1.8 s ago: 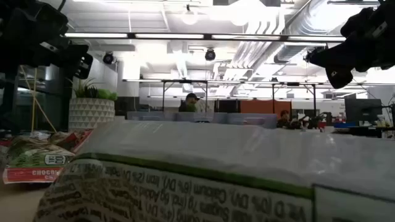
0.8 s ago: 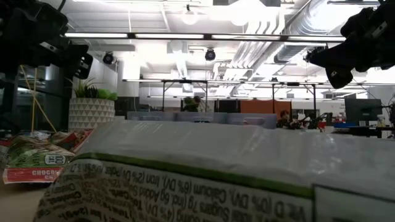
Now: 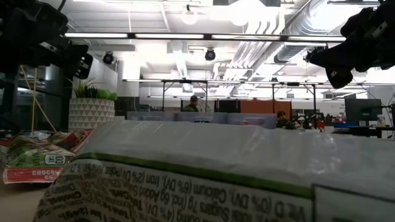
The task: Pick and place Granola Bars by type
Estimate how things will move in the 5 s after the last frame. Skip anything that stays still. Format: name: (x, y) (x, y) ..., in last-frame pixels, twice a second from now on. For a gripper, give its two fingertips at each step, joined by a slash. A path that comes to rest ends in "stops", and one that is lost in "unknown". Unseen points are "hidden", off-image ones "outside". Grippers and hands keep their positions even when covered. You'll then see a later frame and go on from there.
robot's left gripper: (85, 52)/(57, 35) (85, 52)/(57, 35) (85, 51)/(57, 32) (91, 20)/outside (102, 2)/outside outside outside outside outside outside (30, 71)/outside

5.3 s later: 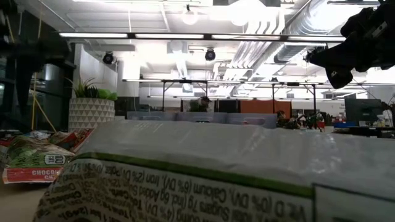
blue and red granola bar: (41, 138) (41, 138) (45, 137) (37, 136) (28, 132) (43, 126) hidden hidden (152, 48) (152, 68) (153, 101)
robot's left gripper: (21, 119)/outside (51, 130)/(4, 143) (41, 145)/outside (32, 147)/outside (21, 149)/(11, 151) (65, 107)/(57, 108) outside outside (164, 27)/(167, 26) (155, 78)/(157, 78) (154, 110)/(157, 110)

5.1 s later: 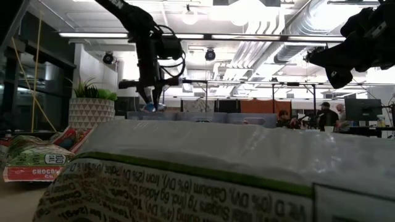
robot's left gripper: (153, 112)/(156, 111) (147, 118)/(156, 117) (156, 101)/(167, 98) (150, 49)/(159, 42) (132, 11)/outside (95, 16)/(108, 4) (68, 62)/(89, 52) (49, 77)/(76, 68) (41, 99)/(73, 91) (34, 137)/(68, 129) (44, 147)/(76, 139)

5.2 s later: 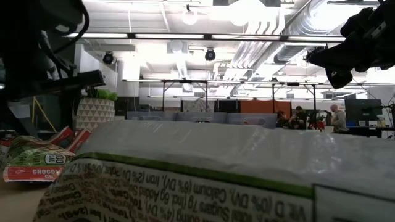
blue and red granola bar: (62, 139) (62, 139) (62, 139) (62, 139) (63, 140) (63, 140) (77, 112) (113, 34) hidden hidden (158, 7)
robot's left gripper: (39, 151)/(72, 143) (47, 153)/(79, 144) (53, 152)/(84, 143) (60, 151)/(79, 146) (65, 149)/(80, 145) (70, 148)/(77, 146) (90, 120)/(95, 118) (132, 40)/(135, 36) outside outside outside

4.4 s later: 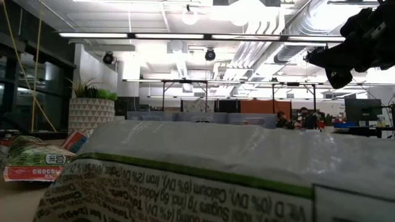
blue and red granola bar: hidden (157, 1) (160, 31) (151, 73) (150, 96) (151, 109) hidden hidden hidden hidden hidden
robot's left gripper: outside outside (165, 34)/(166, 31) (153, 84)/(155, 82) (155, 98)/(158, 97) (154, 116)/(157, 116) (155, 116)/(159, 116) (160, 109)/(168, 107) (155, 45)/(163, 41) (113, 9)/(120, 3) (87, 31)/(97, 24)

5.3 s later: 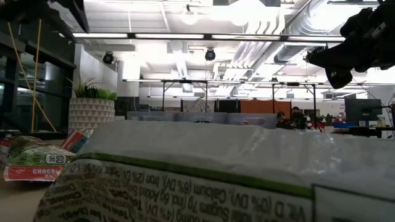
robot's left gripper: (78, 43)/(91, 35) (68, 62)/(83, 55) (71, 85)/(86, 81) (86, 102)/(102, 98) (80, 128)/(118, 120) (69, 131)/(110, 125) (66, 149)/(110, 141) (70, 149)/(104, 143) (69, 154)/(97, 149) (72, 155)/(93, 151) (78, 154)/(88, 152)

